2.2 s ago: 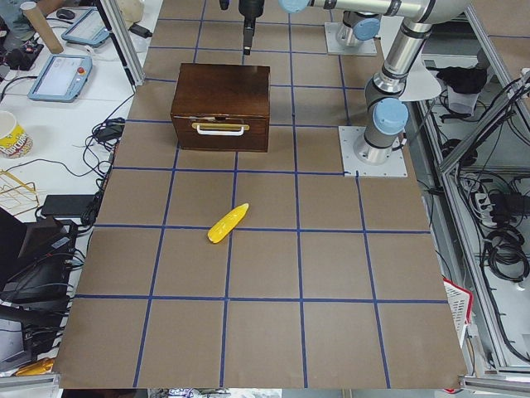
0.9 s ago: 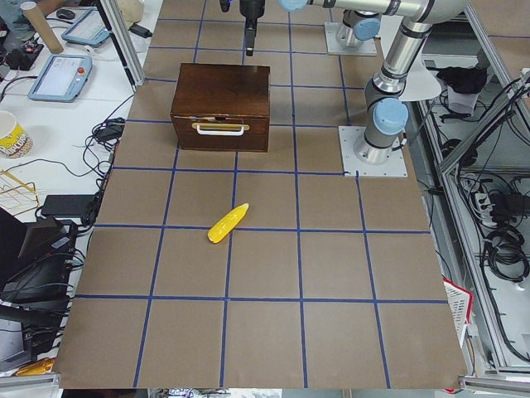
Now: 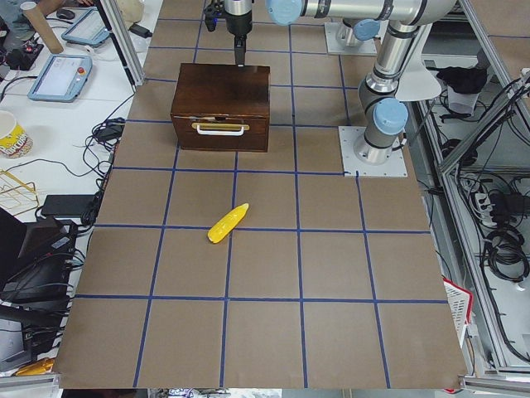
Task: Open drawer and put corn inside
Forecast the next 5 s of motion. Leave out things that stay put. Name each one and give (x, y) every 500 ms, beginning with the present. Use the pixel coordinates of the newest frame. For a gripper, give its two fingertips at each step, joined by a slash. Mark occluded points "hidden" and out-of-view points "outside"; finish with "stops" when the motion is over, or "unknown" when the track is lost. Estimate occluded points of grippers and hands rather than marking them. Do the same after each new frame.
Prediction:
robot's left gripper: (242, 72)/(243, 54) (233, 97)/(236, 77) (225, 122)/(230, 100) (214, 135)/(221, 112) (210, 145)/(215, 122) (209, 151)/(214, 128) (210, 153)/(214, 130) (212, 154)/(215, 130) (214, 153)/(217, 130) (218, 154)/(220, 131) (221, 154)/(222, 132)

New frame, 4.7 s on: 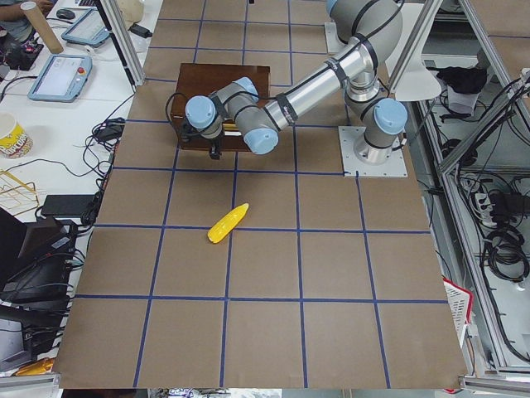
wooden drawer with white handle: (221, 129) (221, 129) (221, 129) (221, 130) (221, 131) (220, 133) (220, 134) (220, 138) (220, 141) (219, 144) (219, 147)
robot's left gripper: (219, 154)/(221, 131) (221, 155)/(223, 133) (221, 157)/(222, 134) (220, 158)/(222, 135) (220, 161)/(222, 139) (218, 165)/(221, 143) (218, 169)/(220, 147) (217, 173)/(219, 150) (217, 180)/(219, 157) (219, 185)/(220, 161) (221, 189)/(222, 165)

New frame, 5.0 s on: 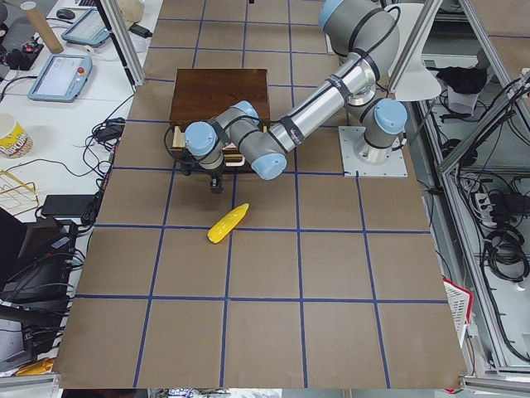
robot's left gripper: (221, 189)/(222, 165) (221, 190)/(222, 167) (222, 195)/(223, 171) (219, 197)/(220, 174) (219, 195)/(220, 171) (226, 218)/(225, 192) (225, 234)/(224, 209) (227, 235)/(226, 211) (228, 235)/(226, 211) (225, 240)/(222, 216) (223, 239)/(220, 219)

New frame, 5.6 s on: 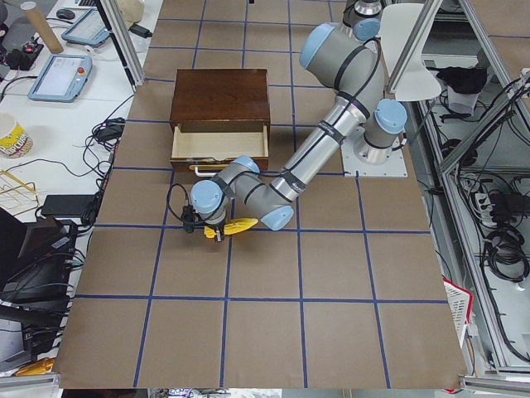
yellow corn cob: (229, 227) (229, 226) (226, 209) (222, 183) (218, 157) (220, 153) (222, 149) (224, 146) stops
robot's left gripper: (222, 234)/(221, 225) (220, 230)/(220, 223) (218, 217)/(218, 210) (211, 188)/(212, 182) (207, 161)/(208, 155) (208, 148)/(210, 143) (210, 149)/(212, 143) (214, 149)/(215, 144) (217, 150)/(218, 144) (218, 148)/(219, 142) (216, 150)/(220, 135)

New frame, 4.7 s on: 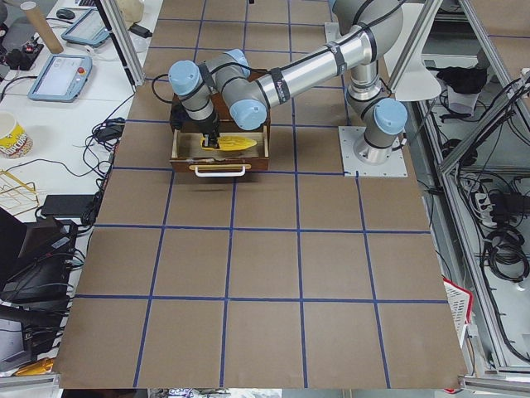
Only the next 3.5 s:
robot's left gripper: (218, 148)/(219, 142) (215, 148)/(220, 127) (220, 129)/(225, 107) (228, 90)/(231, 72) (237, 63)/(239, 47) (247, 50)/(248, 35) (249, 47)/(250, 32) (252, 50)/(253, 35)

